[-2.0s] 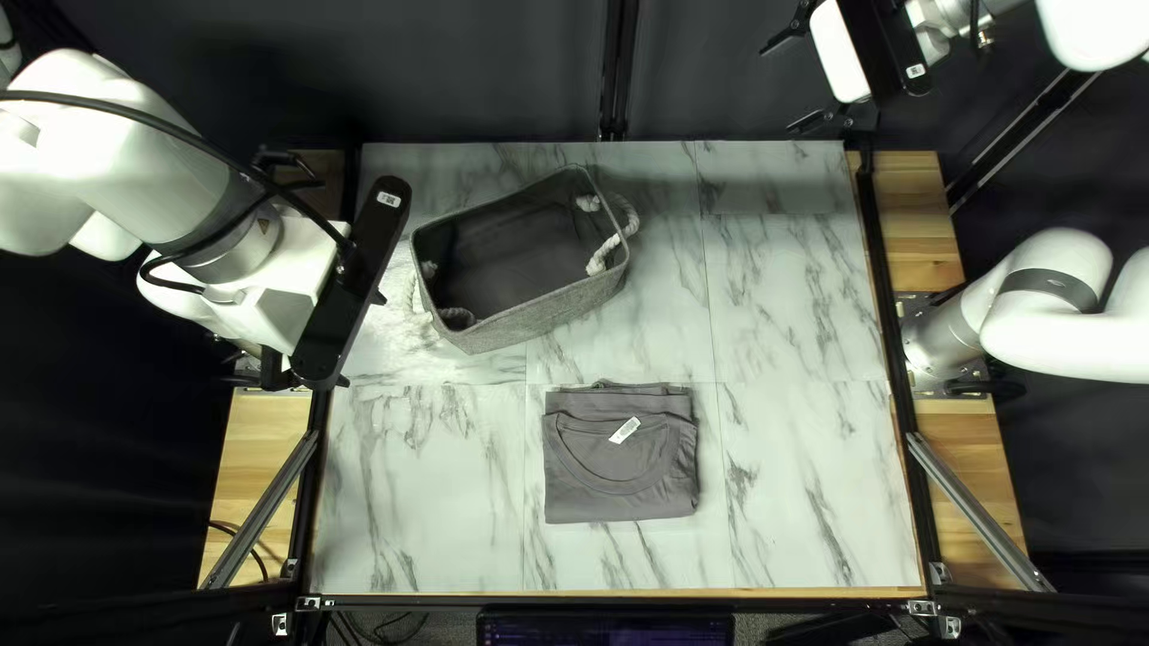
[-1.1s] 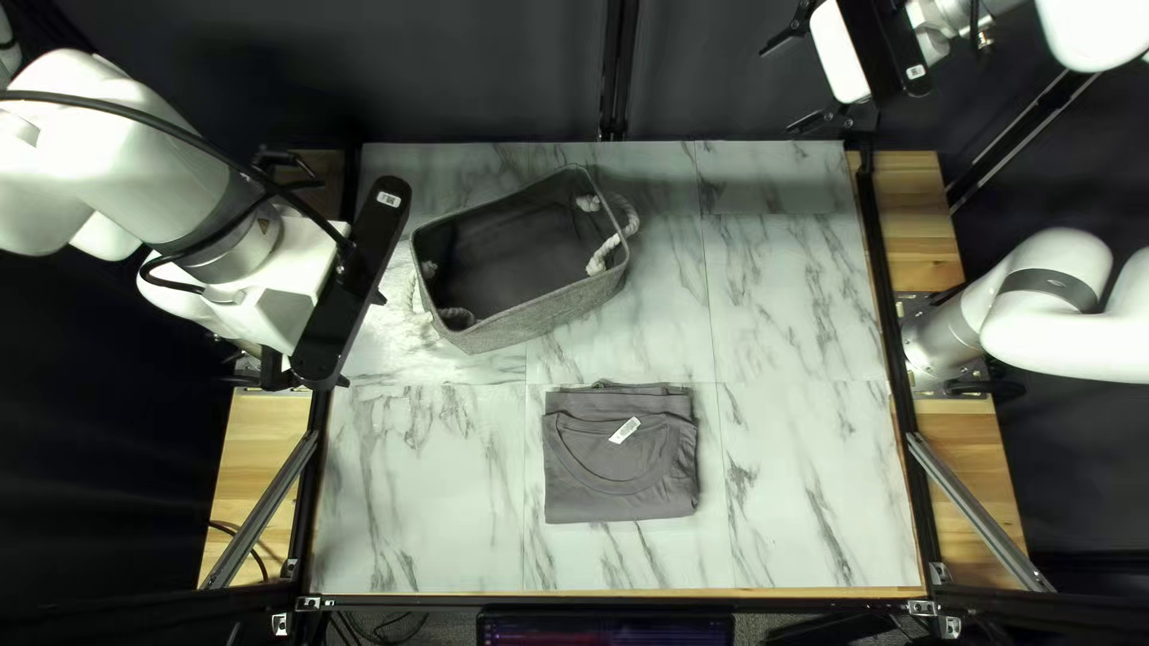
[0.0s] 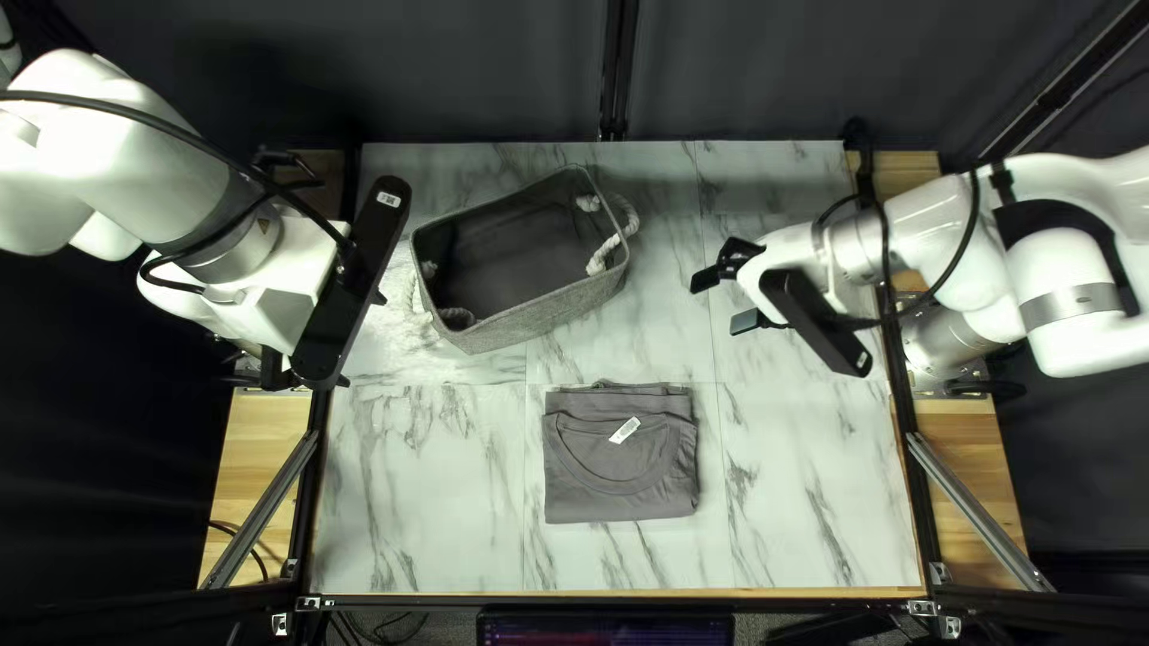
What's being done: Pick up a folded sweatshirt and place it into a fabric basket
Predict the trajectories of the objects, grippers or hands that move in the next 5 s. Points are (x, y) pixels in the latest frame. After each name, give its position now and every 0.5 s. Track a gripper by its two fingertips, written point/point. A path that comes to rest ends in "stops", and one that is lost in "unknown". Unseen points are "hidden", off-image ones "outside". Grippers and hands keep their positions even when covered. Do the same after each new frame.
right gripper: (691, 287)/(732, 328) (672, 323)/(714, 356) (652, 331)/(695, 367) (643, 343)/(683, 385) (638, 370)/(672, 408) (629, 404)/(660, 431) (636, 413)/(667, 439) (645, 400)/(679, 429) (646, 391)/(680, 422) (643, 393)/(675, 422) (643, 398)/(667, 419)

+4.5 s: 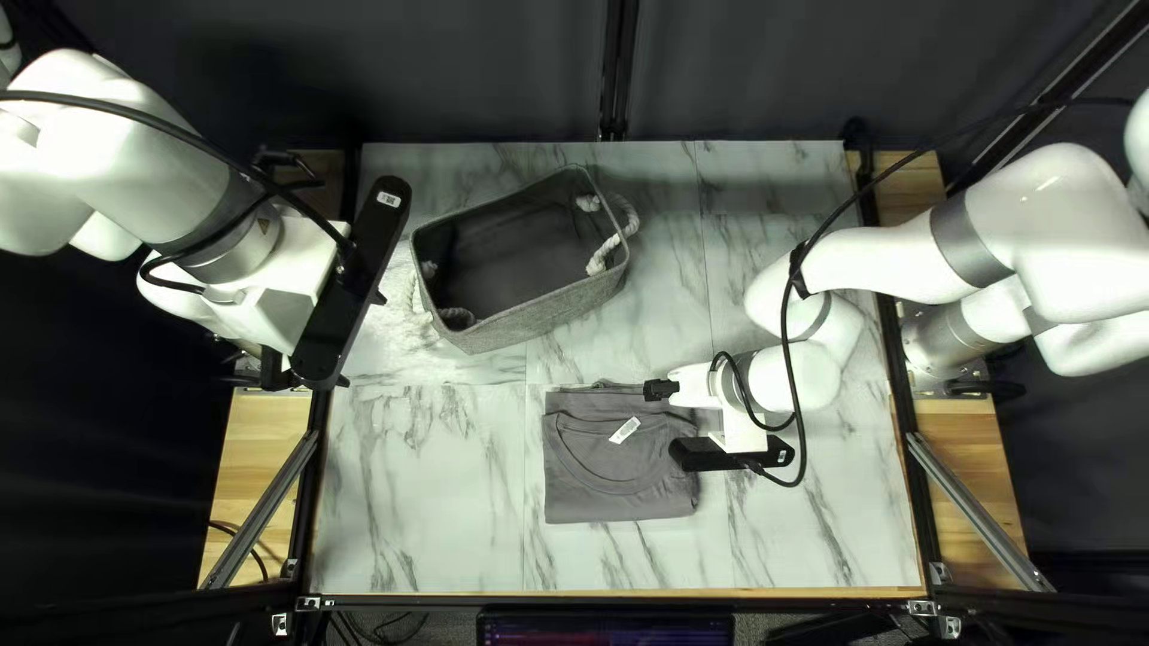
left gripper: (384, 301)/(347, 384) (384, 301)/(347, 384) (384, 301)/(347, 384) (384, 301)/(347, 384) (384, 301)/(347, 384) (384, 301)/(347, 384) (389, 304)/(353, 387) (445, 342)/(421, 425) (513, 398)/(502, 474) (533, 416)/(526, 488) (554, 422)/(557, 489)
right gripper: (643, 393)/(675, 422) (643, 398)/(667, 419) (644, 404)/(660, 417) (644, 409)/(652, 415) (644, 413)/(650, 418) (645, 413)/(650, 418) (647, 411)/(652, 417) (651, 414)/(656, 419) stops

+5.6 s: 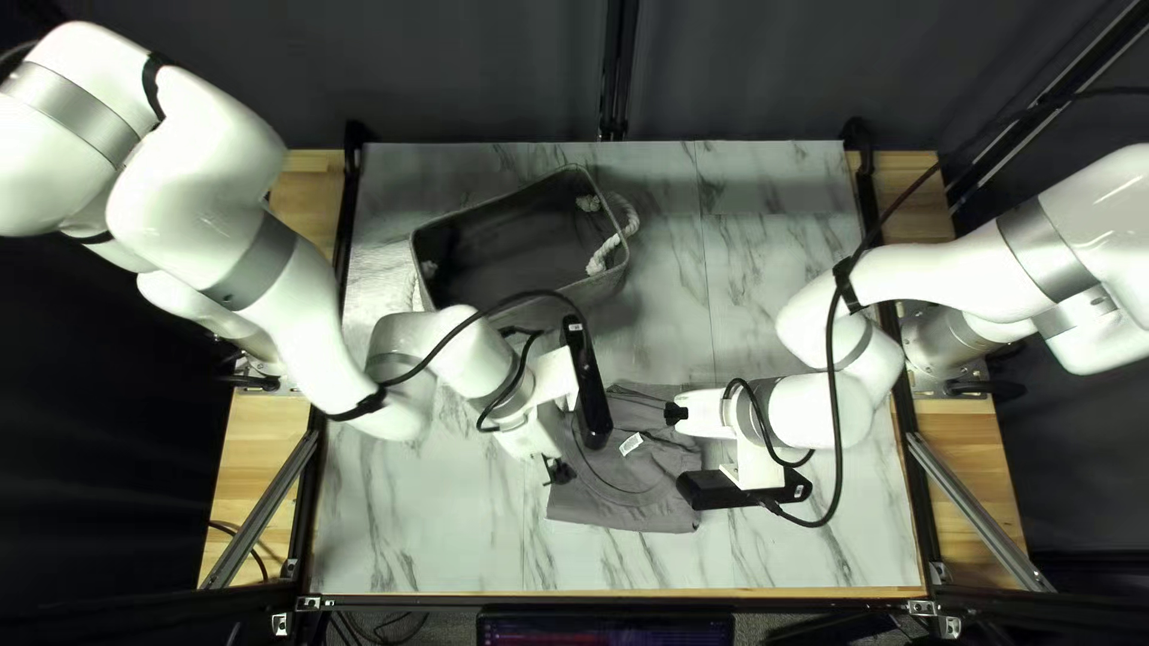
folded gray sweatshirt: (625, 458) (625, 458) (625, 458) (626, 458) (627, 460) (626, 462) (616, 456) (583, 399) (545, 292) (510, 235) (502, 236)
left gripper: (564, 415)/(578, 472) (562, 402)/(575, 451) (571, 400)/(582, 440) (577, 413)/(583, 437) (582, 426)/(585, 435) (581, 432)/(583, 440) (558, 440)/(560, 447) (534, 405)/(536, 412) (492, 329)/(494, 337) (447, 235)/(447, 243) (439, 234)/(439, 241)
right gripper: (659, 422)/(664, 427) (659, 420)/(664, 425) (659, 420)/(664, 425) (659, 422)/(664, 427) (659, 424)/(664, 429) (659, 424)/(664, 430) (655, 411)/(660, 416) (617, 364)/(623, 370) (578, 243)/(583, 249) (538, 171)/(544, 177) (535, 180)/(540, 185)

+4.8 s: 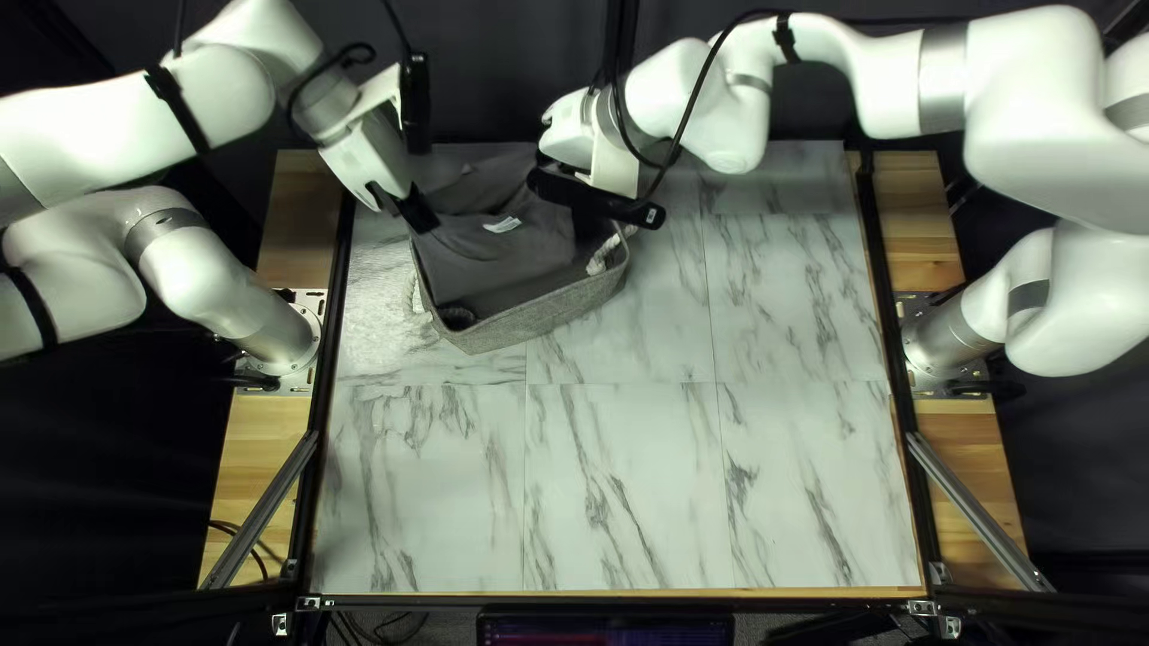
folded gray sweatshirt: (497, 230) (511, 249) (522, 262) stops
left gripper: (431, 224)/(431, 231) (457, 255)/(455, 263) (472, 282)/(469, 289) (476, 268)/(459, 291) (472, 252)/(444, 300) (460, 262)/(433, 324) (435, 358)/(400, 437) (429, 452)/(376, 536) (424, 461)/(369, 543) (410, 461)/(354, 544) (409, 461)/(354, 544)
right gripper: (528, 172)/(533, 178) (550, 196)/(556, 202) (558, 214)/(564, 219) (545, 201)/(565, 224) (553, 187)/(591, 227) (605, 178)/(653, 224) (703, 169)/(743, 238) (714, 103)/(757, 172) (693, 130)/(736, 192) (705, 198)/(750, 257) (706, 201)/(750, 260)

